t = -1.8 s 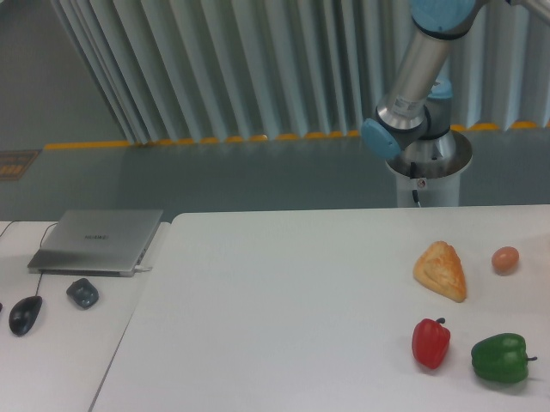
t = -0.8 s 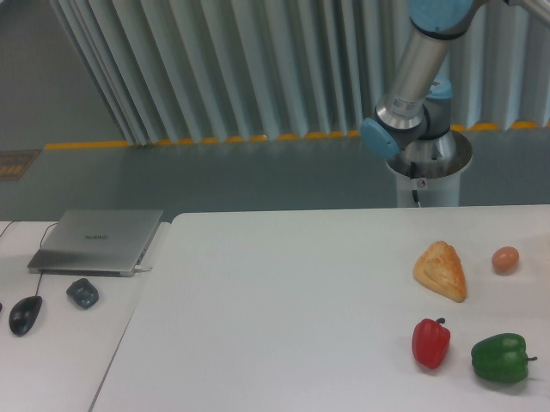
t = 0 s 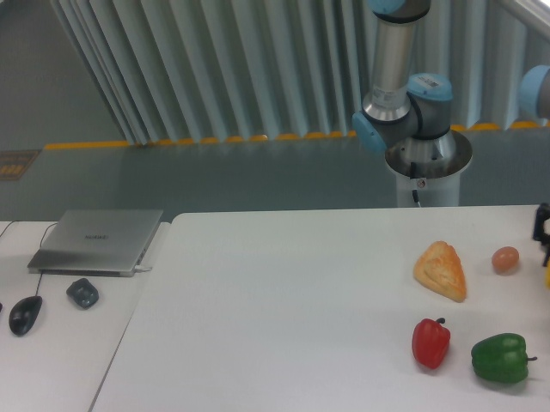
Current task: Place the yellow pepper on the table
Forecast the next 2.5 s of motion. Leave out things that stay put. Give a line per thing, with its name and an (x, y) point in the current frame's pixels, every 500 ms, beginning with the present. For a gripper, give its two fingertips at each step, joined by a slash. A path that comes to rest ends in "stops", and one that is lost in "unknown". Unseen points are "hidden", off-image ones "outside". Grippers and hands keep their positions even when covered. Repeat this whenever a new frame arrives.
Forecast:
yellow bell pepper: (548, 273) (520, 290) (522, 309) stops
gripper: outside (534, 299)/(512, 290) (539, 316)/(517, 307) outside/(505, 297) outside/(502, 274) outside/(539, 240)

